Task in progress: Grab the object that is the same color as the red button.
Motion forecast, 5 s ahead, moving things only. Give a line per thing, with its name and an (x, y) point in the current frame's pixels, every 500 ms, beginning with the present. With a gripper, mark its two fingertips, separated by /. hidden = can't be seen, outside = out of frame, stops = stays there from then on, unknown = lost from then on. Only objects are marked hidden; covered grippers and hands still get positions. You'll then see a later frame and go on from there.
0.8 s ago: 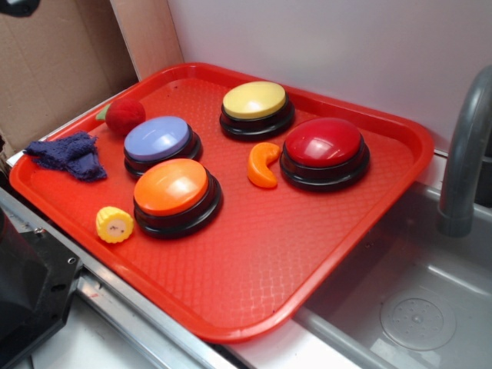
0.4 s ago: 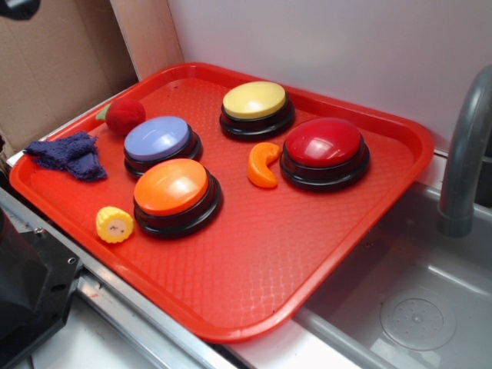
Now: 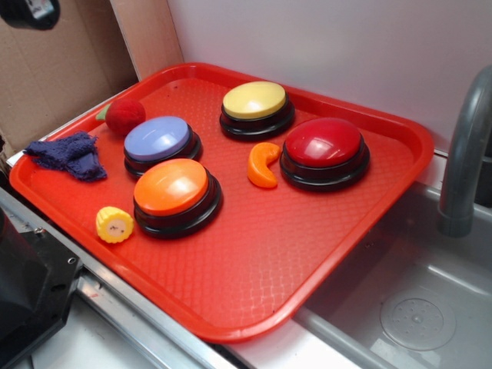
red plush strawberry: (124, 117) (124, 117) (124, 117) (124, 117) (124, 117) (124, 117) (124, 117) (124, 117) (120, 109) (115, 98) (111, 88)
robot's right gripper: outside/(40, 26) outside/(56, 21) (24, 55)/(88, 35) (61, 84)/(115, 61) (83, 109)/(131, 87) (94, 121)/(139, 99) (105, 124)/(142, 105) (114, 122)/(141, 109) (97, 98)/(127, 89) (95, 74)/(128, 70) (105, 85)/(137, 86)

